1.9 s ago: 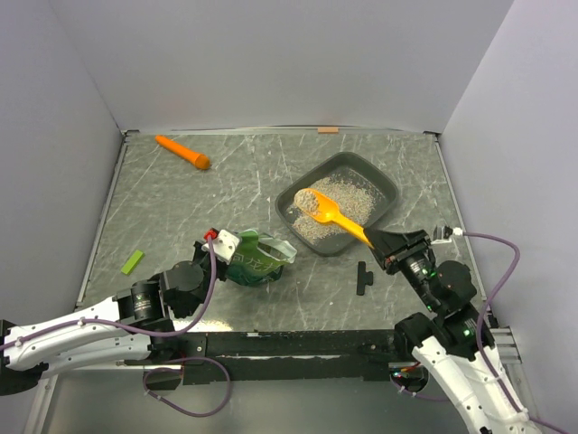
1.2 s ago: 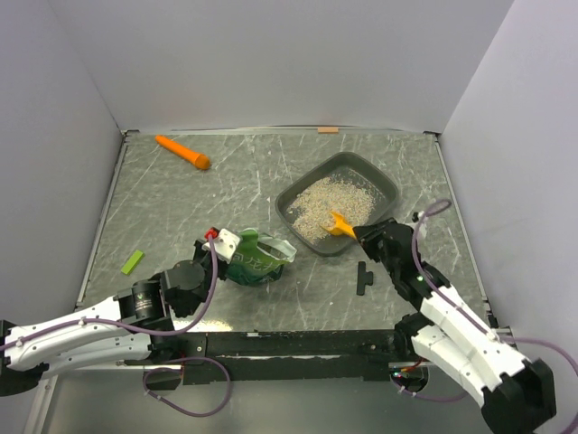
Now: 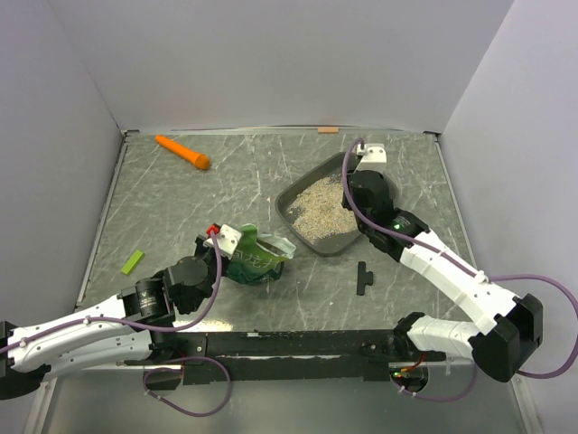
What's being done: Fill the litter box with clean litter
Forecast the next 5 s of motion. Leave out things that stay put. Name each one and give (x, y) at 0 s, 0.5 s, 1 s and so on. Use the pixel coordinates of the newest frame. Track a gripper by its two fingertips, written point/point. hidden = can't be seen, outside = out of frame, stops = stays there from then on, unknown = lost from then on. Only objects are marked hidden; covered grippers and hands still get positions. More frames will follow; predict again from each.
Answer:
yellow plastic scoop: hidden (342, 185) (353, 200) (355, 202) (357, 205) (357, 205) (357, 205) (357, 205) (358, 200) (364, 181) (366, 179)
gray litter box: (337, 203) (337, 203) (337, 203) (337, 203) (337, 203) (337, 203) (337, 203) (337, 203) (339, 198) (347, 179) (348, 176)
robot's right gripper: (349, 185)/(357, 185) (350, 185)/(356, 187) (367, 202)/(370, 208) (376, 202)/(378, 212) (383, 206)/(389, 220) (386, 206)/(397, 218) (331, 232)/(346, 234) (317, 263)/(335, 263) (316, 261)/(337, 263) (327, 228)/(347, 234) (318, 216)/(336, 213)

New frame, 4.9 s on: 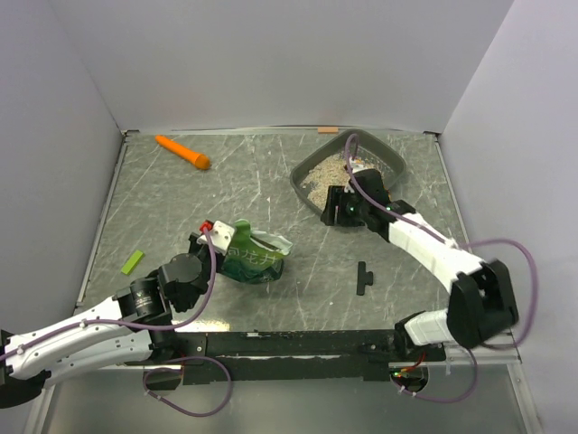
green litter bag: (253, 252) (244, 250) (240, 250) (237, 250) (235, 251) (234, 252) (243, 253) (273, 261) (286, 270) (288, 272) (288, 274)
robot's left gripper: (222, 230)/(222, 230) (211, 226)/(211, 226) (212, 226)/(212, 226) (209, 228)/(209, 228) (209, 228)/(209, 228) (208, 228)/(208, 228) (210, 229)/(210, 229) (245, 228)/(245, 228) (251, 232)/(266, 250) (259, 248)/(273, 266) (267, 246)/(272, 260)
robot's right gripper: (321, 218)/(340, 218) (304, 233)/(318, 219) (290, 250)/(297, 228) (275, 247)/(276, 224) (265, 241)/(263, 221) (258, 245)/(256, 229) (255, 235)/(255, 235) (294, 236)/(294, 236) (312, 256)/(312, 256) stops

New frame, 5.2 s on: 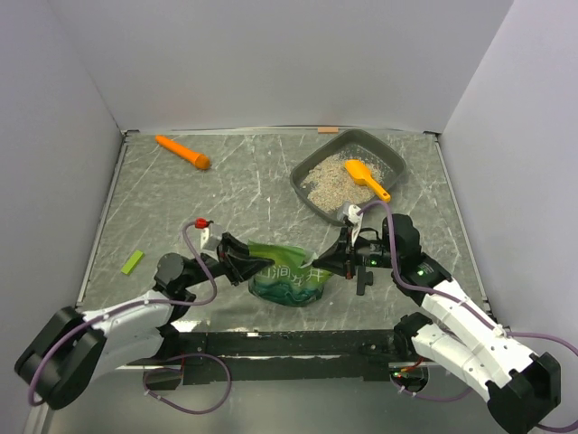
green litter bag: (288, 275) (285, 278) (282, 279) (279, 282) (278, 284) (279, 286) (280, 290) (279, 295) (280, 307) stops
robot's left gripper: (273, 256)/(274, 261) (271, 265)/(271, 265) (266, 265)/(266, 265) (262, 269)/(262, 269) (262, 270)/(262, 270) (261, 269)/(261, 269) (256, 270)/(256, 270) (250, 287)/(250, 287) (247, 306)/(247, 306) (246, 312)/(246, 312) (245, 312)/(245, 312)
robot's right gripper: (313, 262)/(313, 262) (316, 264)/(322, 251) (322, 264)/(331, 248) (311, 274)/(315, 258) (311, 272)/(312, 262) (312, 269)/(312, 269) (318, 276)/(318, 276) (317, 293)/(317, 293) (319, 311)/(319, 311) (319, 301)/(325, 300) (299, 292)/(304, 278)

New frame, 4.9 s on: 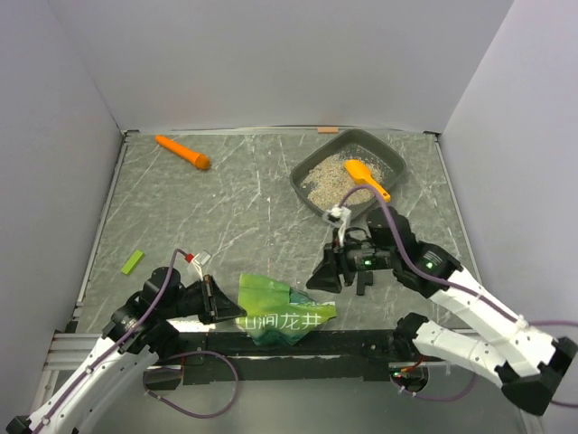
green litter bag: (281, 311) (281, 310) (281, 310) (280, 311) (279, 311) (279, 311) (283, 304) (286, 289) (285, 278) (286, 288) (286, 293)
robot's left gripper: (245, 313)/(245, 313) (244, 311)/(244, 311) (243, 312)/(243, 312) (242, 313)/(242, 313) (222, 282)/(225, 282) (235, 286)/(241, 295) (254, 260)/(259, 272) (257, 255)/(262, 272) (261, 246)/(266, 267) (270, 256)/(272, 278) (277, 271)/(276, 293)
robot's right gripper: (306, 285)/(312, 273) (287, 322)/(289, 304) (282, 332)/(282, 311) (283, 330)/(283, 317) (282, 321)/(282, 321) (283, 321)/(283, 321) (289, 304)/(289, 304) (289, 279)/(289, 279) (284, 272)/(284, 272) (290, 285)/(290, 285) (288, 283)/(288, 283)

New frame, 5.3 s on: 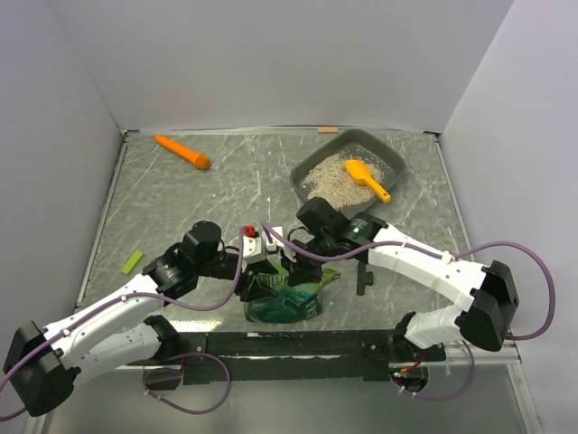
green litter bag: (286, 294) (289, 294) (279, 290) (267, 285) (264, 286) (265, 272) (269, 258) stops
robot's left gripper: (277, 274)/(278, 294) (282, 276)/(282, 276) (265, 268)/(265, 268) (257, 268)/(257, 268) (253, 271)/(253, 271) (255, 261)/(255, 261) (256, 242)/(256, 242) (259, 247)/(259, 247) stops
robot's right gripper: (289, 283)/(289, 283) (296, 285)/(295, 280) (295, 264)/(296, 244) (295, 266)/(294, 246) (290, 271)/(288, 256) (291, 253)/(291, 253) (293, 240)/(293, 240) (300, 238)/(309, 220) (342, 227)/(363, 226) (359, 270)/(375, 276) (363, 271)/(376, 277)

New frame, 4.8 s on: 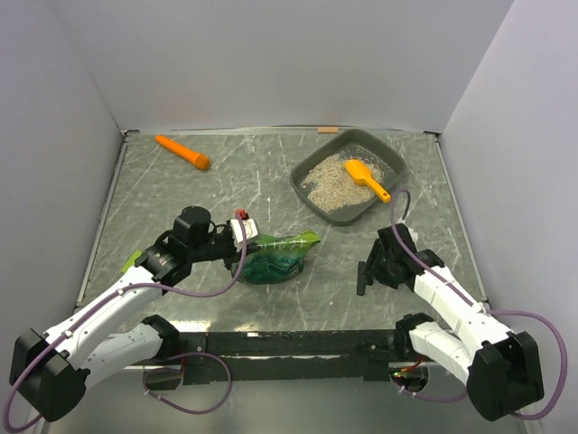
black bag clip: (363, 278) (362, 278) (360, 276) (360, 272) (367, 257) (313, 230) (291, 228) (280, 223) (273, 222) (269, 226) (266, 237)
robot's left gripper: (260, 248)/(260, 248) (260, 248)/(260, 248) (260, 248)/(260, 248) (259, 244)/(261, 249) (258, 217)/(263, 232) (264, 213)/(271, 224) (263, 208)/(268, 219) (263, 204)/(268, 212) (263, 204)/(266, 211) (264, 212)/(264, 212) (260, 225)/(260, 225)
robot's right gripper: (365, 272)/(380, 280) (362, 274)/(375, 280) (364, 277)/(369, 279) (361, 270)/(361, 270) (368, 257)/(368, 257) (320, 232)/(320, 232) (299, 231)/(299, 231) (291, 222)/(291, 222) (280, 224)/(280, 224) (277, 234)/(289, 215) (280, 245)/(292, 219)

